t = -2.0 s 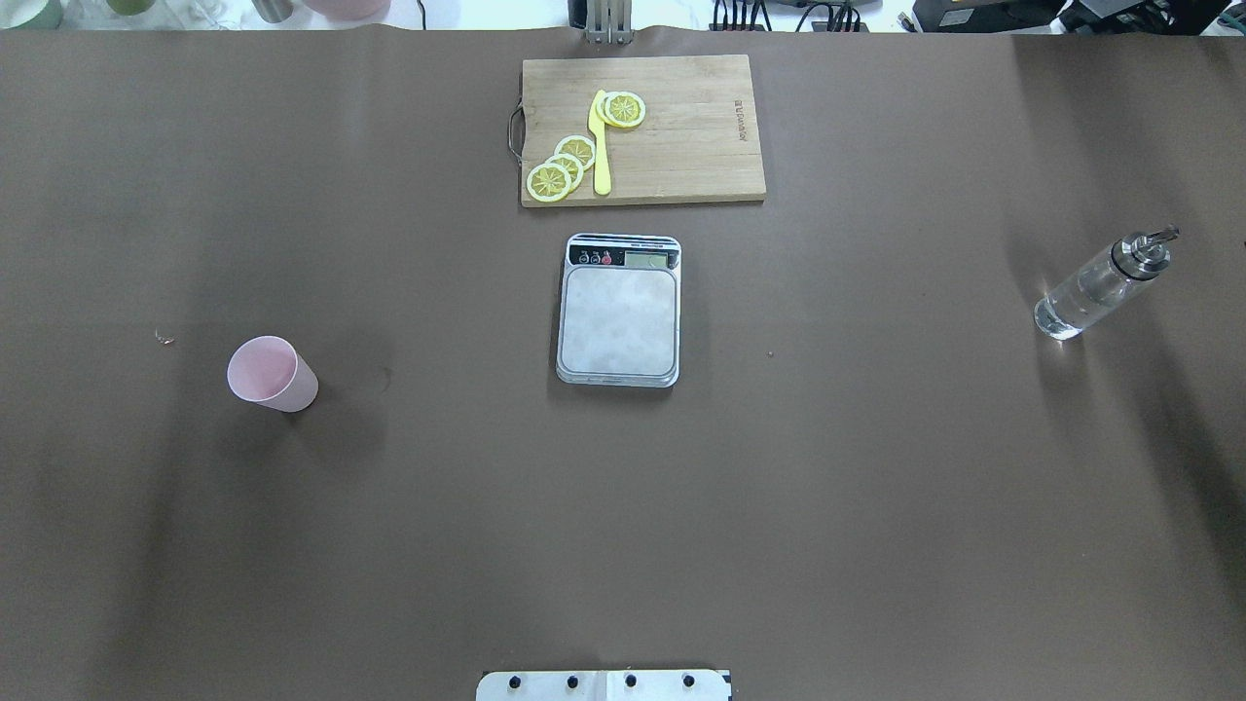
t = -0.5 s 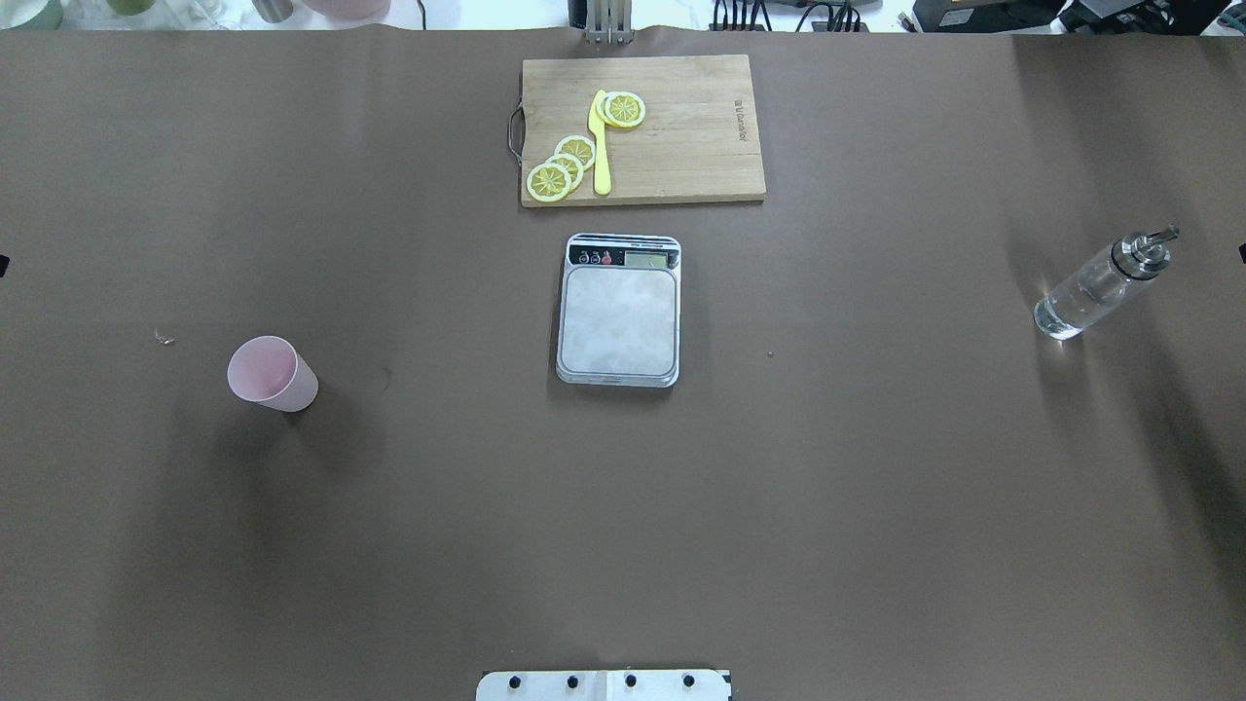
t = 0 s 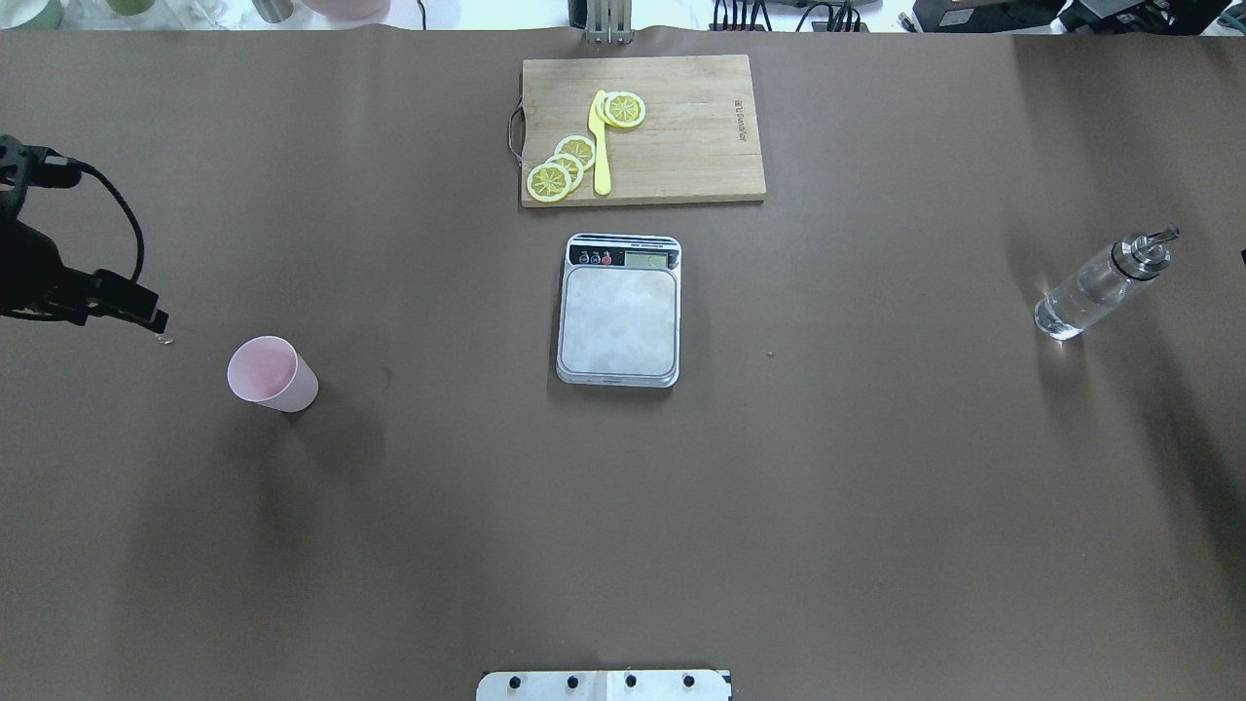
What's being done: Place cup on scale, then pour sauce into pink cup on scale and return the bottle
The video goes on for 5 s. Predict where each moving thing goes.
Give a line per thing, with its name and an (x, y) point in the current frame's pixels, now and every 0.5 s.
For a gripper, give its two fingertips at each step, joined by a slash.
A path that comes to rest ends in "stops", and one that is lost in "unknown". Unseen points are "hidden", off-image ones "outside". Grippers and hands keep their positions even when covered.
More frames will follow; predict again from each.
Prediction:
pink plastic cup: (273, 374) (273, 374) (273, 374) (273, 374) (273, 374) (274, 374) (280, 371) (348, 349) (438, 320) (527, 311) (581, 299)
robot's left gripper: (88, 318)/(157, 324) (171, 353)/(240, 354) (181, 367)/(243, 368) (197, 373)/(255, 374) (215, 370)/(264, 371) (229, 369)/(267, 370) (247, 371)/(254, 371) (291, 345)/(293, 345) (395, 314)/(398, 314) (507, 307)/(510, 306) (554, 292)/(556, 291)

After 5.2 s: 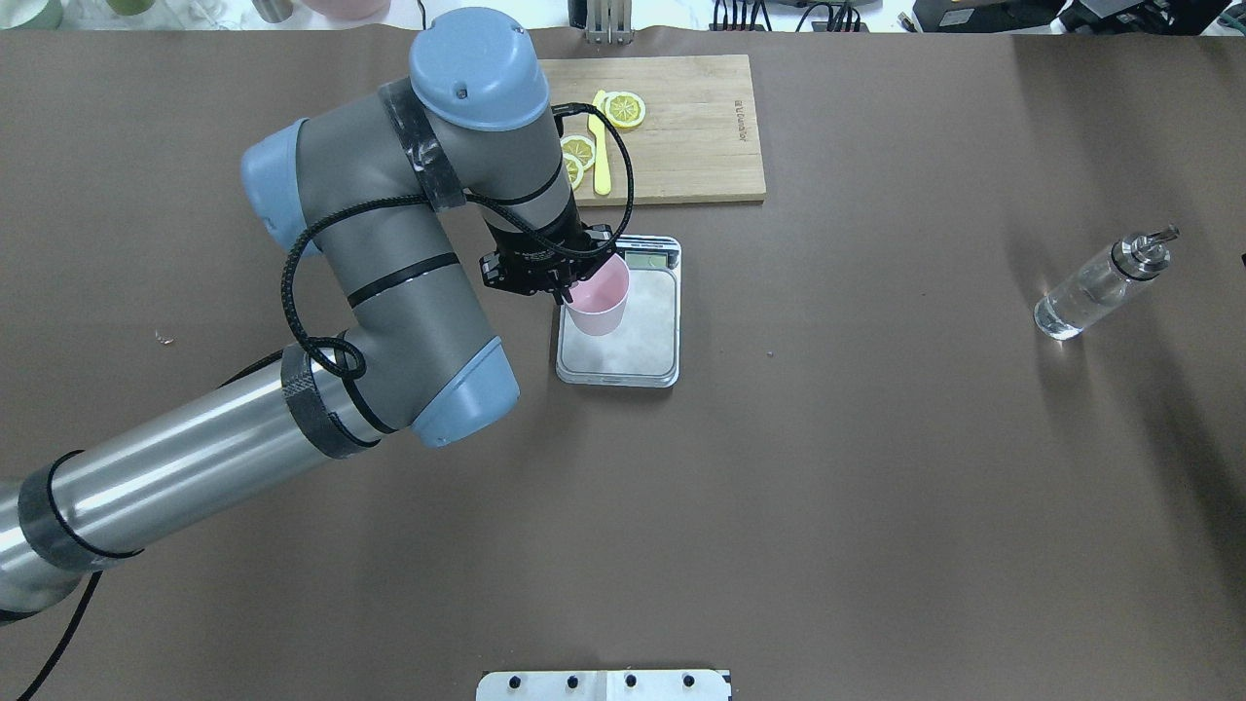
pink plastic cup: (596, 294) (610, 302) (624, 311) (639, 319) stops
robot's left gripper: (559, 290)/(561, 289) (581, 294)/(583, 293) (595, 311)/(598, 311) (608, 316)/(610, 315) (606, 317)/(608, 316) (597, 315)/(615, 312) (537, 286)/(614, 272) (403, 230)/(486, 224) (252, 184)/(331, 190) (185, 184)/(260, 197) (172, 194)/(246, 209)

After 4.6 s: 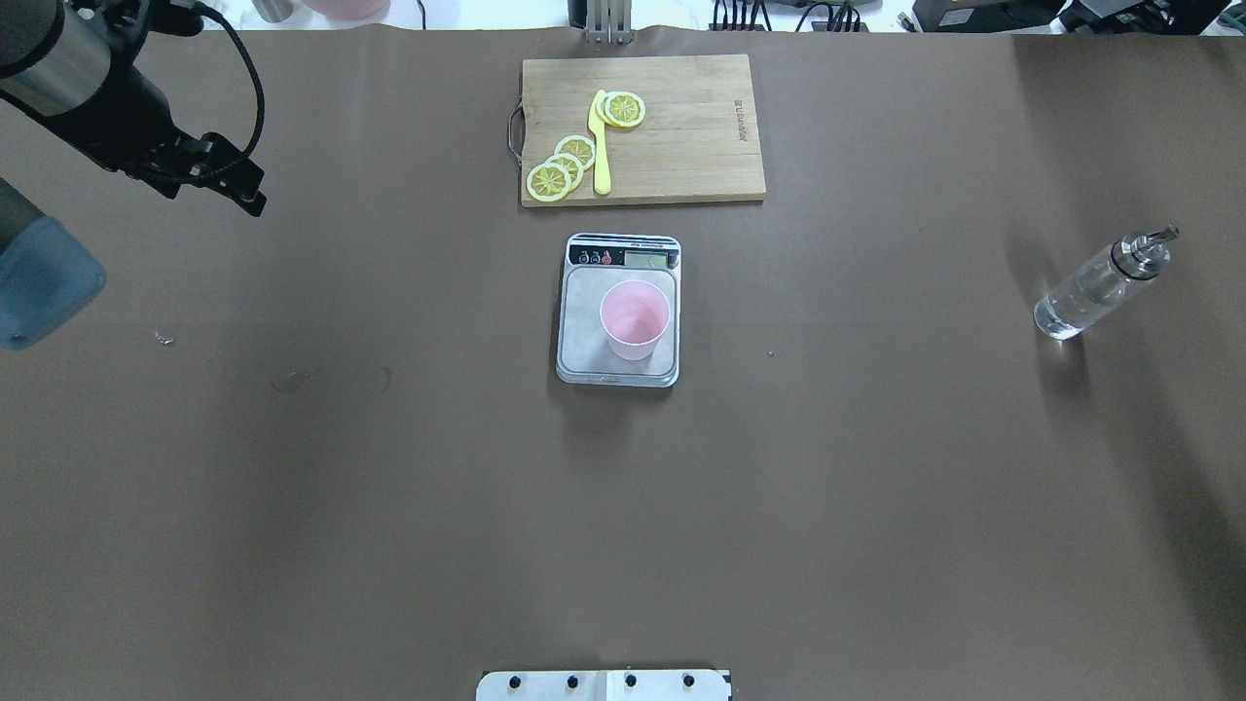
robot's left gripper: (179, 188)/(254, 202) (167, 198)/(241, 214) (122, 210)/(192, 233) (94, 212)/(162, 237) (85, 212)/(153, 238) stops
robot's right gripper: outside outside outside outside (1224, 327)/outside (1187, 319)/outside (1165, 309)/(1243, 287) (1158, 311)/(1232, 289) (1139, 311)/(1211, 289) stops

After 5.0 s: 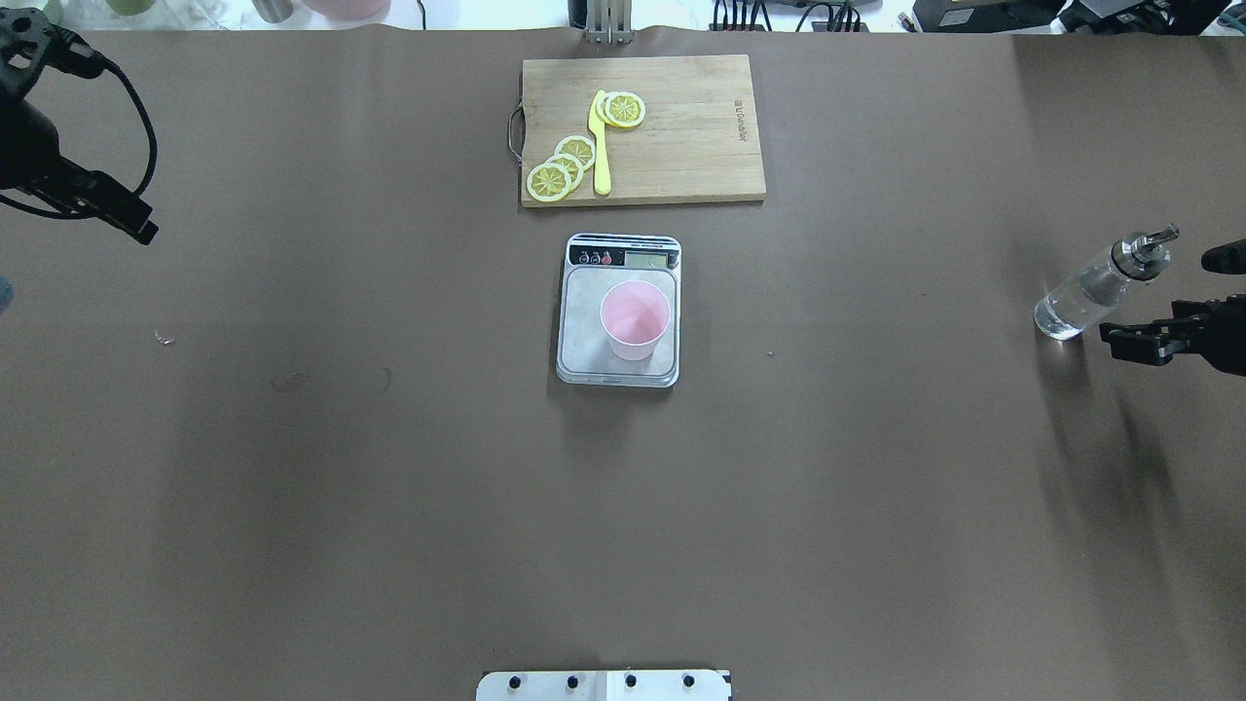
robot's right gripper: (1139, 315)/(1213, 291) (1131, 315)/(1206, 290) (1115, 307)/(1189, 287) (1113, 308)/(1187, 288) (1106, 299)/(1180, 281) (1098, 292)/(1172, 274) (1094, 295)/(1167, 278) (1078, 296)/(1151, 279) (1085, 295)/(1158, 278) (1085, 285)/(1156, 269) (1075, 295)/(1143, 278)

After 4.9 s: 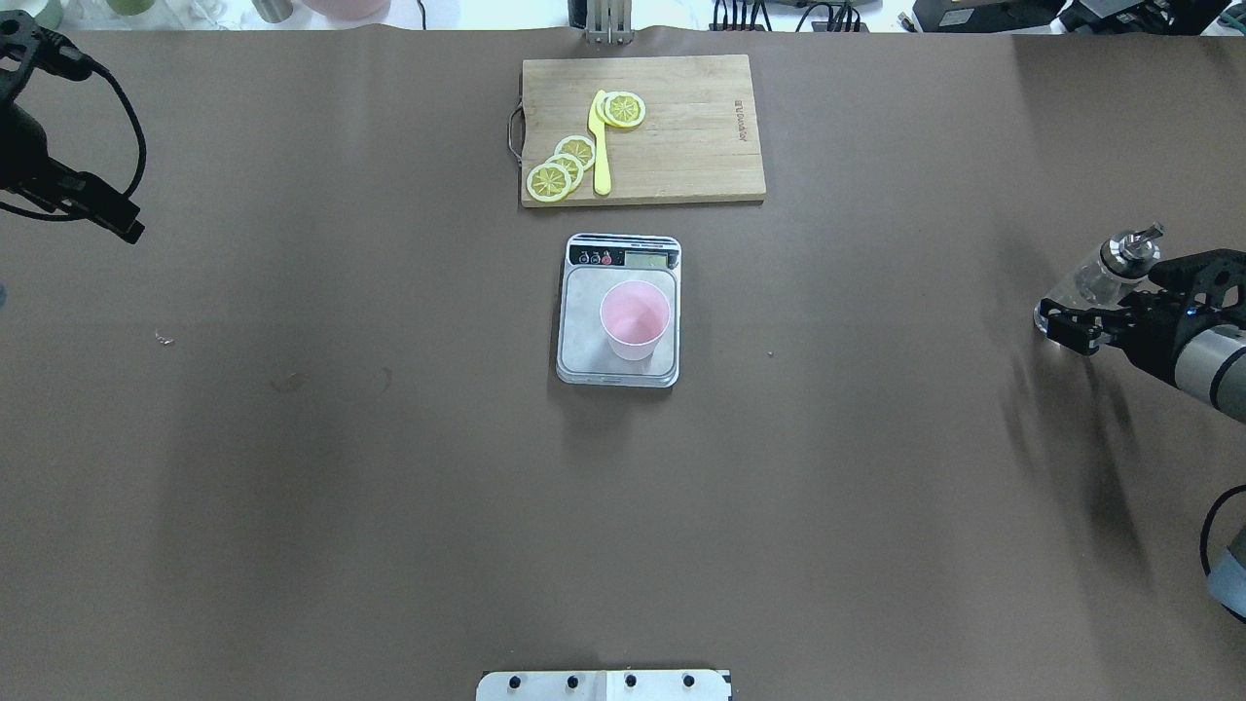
robot's right gripper: (1073, 291)/(1142, 274) (1098, 308)/(1163, 290) (1112, 315)/(1174, 296) (1088, 305)/(1150, 287) (1071, 298)/(1131, 279) (1078, 296)/(1137, 277) (1096, 288)/(1154, 269) (1093, 280)/(1151, 263) (1087, 273)/(1142, 256) (1083, 266)/(1131, 251) (1090, 260)/(1138, 246)

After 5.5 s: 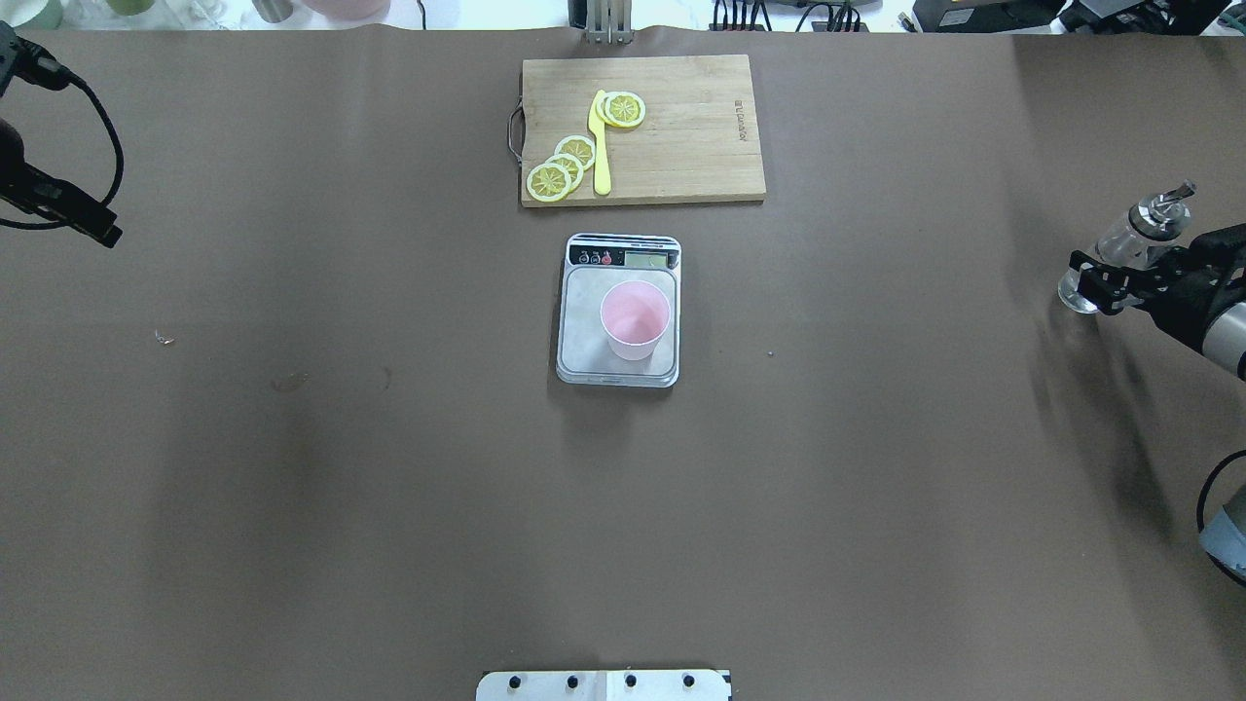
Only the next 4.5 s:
clear glass sauce bottle with metal spout: (1123, 253) (1121, 229) (1125, 202) (1097, 192) (1043, 190) (981, 190) (905, 193) (875, 209) (854, 227) (832, 247)
robot's left gripper: (45, 211)/(114, 240) (45, 211)/(114, 240) (44, 210)/(113, 239) (41, 208)/(111, 237) (40, 210)/(109, 239) (34, 218)/(103, 246) (31, 218)/(101, 247) (15, 217)/(84, 246) outside/(66, 248) outside/(55, 253)
robot's right gripper: (1103, 239)/(1152, 225) (1098, 220)/(1150, 206) (1099, 184)/(1158, 165) (1094, 162)/(1158, 136) (1038, 172)/(1103, 144) (952, 186)/(1015, 160) (879, 194)/(943, 168) (848, 212)/(912, 185) (838, 233)/(900, 203) (818, 250)/(879, 219)

